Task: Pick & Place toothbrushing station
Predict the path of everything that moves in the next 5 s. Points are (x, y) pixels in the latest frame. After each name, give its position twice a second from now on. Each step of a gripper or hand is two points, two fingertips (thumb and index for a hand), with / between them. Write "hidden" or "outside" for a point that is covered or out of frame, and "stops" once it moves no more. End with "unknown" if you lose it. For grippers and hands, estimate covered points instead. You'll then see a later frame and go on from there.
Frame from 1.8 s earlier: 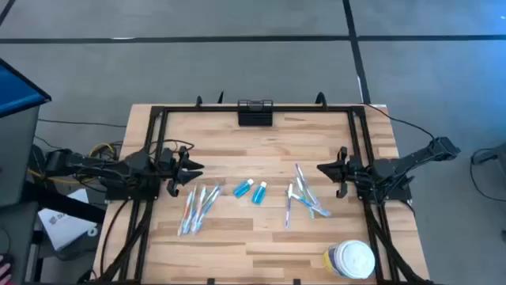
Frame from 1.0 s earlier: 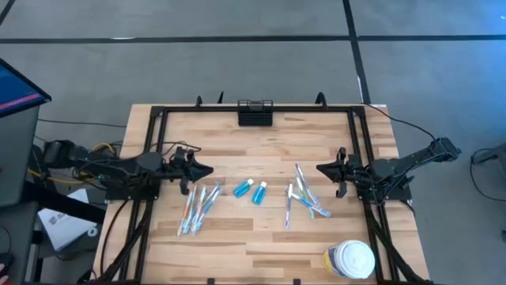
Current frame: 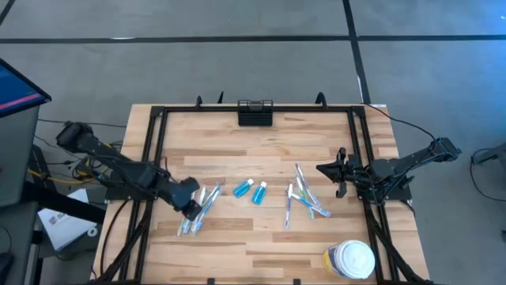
green wrapped toothbrush: (198, 208) (198, 208) (198, 208) (198, 208) (198, 208) (199, 208) (201, 207) (213, 198) (234, 182) (244, 174) (246, 170)
robot's left gripper: (197, 213)/(197, 213) (192, 220)/(192, 220) (187, 216)/(190, 218) (185, 217)/(189, 219) (185, 217)/(189, 220) (186, 219)/(187, 219) (195, 220)/(195, 220) (216, 206)/(216, 206) (234, 187)/(234, 187) (244, 179)/(244, 179) (246, 173)/(246, 173)
robot's right gripper: (316, 167)/(316, 167) (316, 168)/(316, 167) (316, 167)/(316, 167) (316, 167)/(316, 167) (316, 167)/(316, 167) (316, 167)/(316, 167) (316, 167)/(316, 167) (317, 171)/(317, 171) (306, 180)/(306, 180) (282, 175)/(282, 175) (265, 176)/(265, 175)

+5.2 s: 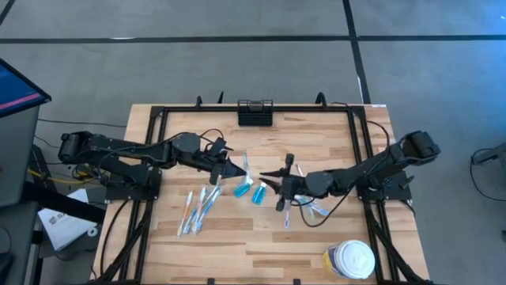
green wrapped toothbrush: (247, 169) (247, 169) (247, 169) (245, 170) (244, 171) (252, 158) (259, 144) (266, 131) (271, 116) (276, 101) (276, 94)
robot's left gripper: (246, 173)/(246, 173) (246, 173)/(246, 173) (246, 172)/(246, 172) (246, 173)/(246, 173) (246, 173)/(246, 173) (240, 173)/(239, 174) (237, 174)/(237, 175) (236, 177)/(236, 179) (236, 178)/(236, 180) (237, 171)/(237, 172) (238, 161)/(238, 162)
robot's right gripper: (259, 178)/(259, 174) (254, 178)/(256, 169) (247, 177)/(249, 169) (244, 174)/(246, 168) (245, 171)/(245, 171) (245, 171)/(245, 171) (256, 152)/(256, 152) (262, 127)/(262, 127) (270, 107)/(270, 106) (278, 94)/(278, 94) (279, 87)/(279, 87)

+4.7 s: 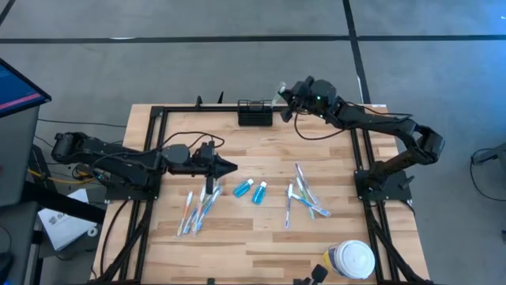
green wrapped toothbrush: (277, 95) (275, 94) (272, 93) (271, 93) (270, 95) (268, 99) stops
robot's right gripper: (279, 91)/(279, 91) (274, 86)/(274, 86) (271, 85)/(271, 84) (270, 89)/(271, 89) (269, 91)/(269, 91) (268, 95)/(268, 95) (267, 97)/(267, 97) (266, 98)/(268, 96) (266, 99)/(267, 97) (268, 100)/(270, 98) (270, 98)/(274, 93)

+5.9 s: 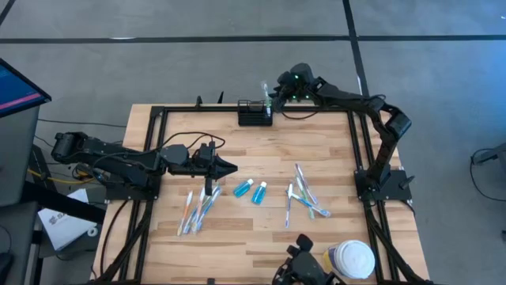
human hand: outside outside outside outside outside outside (312, 28)/(316, 31) (233, 43)/(237, 45) (134, 61)/(139, 63) (64, 75)/(70, 74) outside
robot's right gripper: (269, 95)/(273, 90) (273, 103)/(277, 98) (287, 131)/(290, 126) (294, 159)/(296, 154) (302, 181)/(304, 176) (307, 192)/(310, 188) (311, 197)/(314, 193) (308, 196)/(312, 192) (312, 196)/(315, 192) (315, 195)/(315, 195) (316, 187)/(316, 187)

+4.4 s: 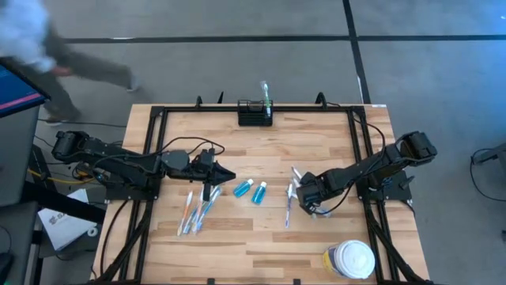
purple wrapped toothbrush: (306, 186) (304, 183) (296, 177) (283, 177) (272, 177) (270, 179) (264, 182) (260, 183) (258, 182) (256, 181) (255, 178)
robot's left gripper: (236, 175)/(236, 176) (236, 175)/(236, 176) (236, 174)/(236, 176) (239, 170)/(239, 172) (249, 171)/(249, 172) (256, 174)/(256, 175) (261, 176)/(260, 179) stops
robot's right gripper: (314, 195)/(314, 195) (316, 189)/(316, 189) (310, 183)/(310, 183) (300, 176)/(300, 176) (288, 170)/(288, 170) (278, 172)/(278, 172) (275, 173)/(275, 173) (270, 174)/(270, 174) (265, 172)/(265, 172) stops

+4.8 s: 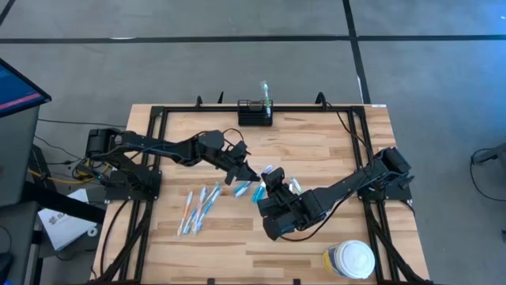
purple wrapped toothbrush: (255, 180) (256, 175) (257, 169) (257, 161) (255, 144) (249, 126) (241, 108) (239, 99) (241, 93) (240, 87) (244, 88)
robot's left gripper: (260, 179)/(259, 179) (260, 177)/(260, 177) (262, 168)/(262, 168) (264, 159)/(264, 160) (261, 142)/(261, 142) (253, 120)/(253, 120) (244, 101)/(244, 101) (242, 94)/(242, 95) (245, 87)/(246, 87) (242, 81)/(243, 82) (246, 81)/(247, 81)
robot's right gripper: (263, 174)/(263, 174) (267, 177)/(267, 175) (273, 182)/(273, 177) (284, 178)/(285, 173) (289, 177)/(291, 172) (291, 174)/(293, 169) (288, 172)/(290, 167) (288, 167)/(290, 162) stops

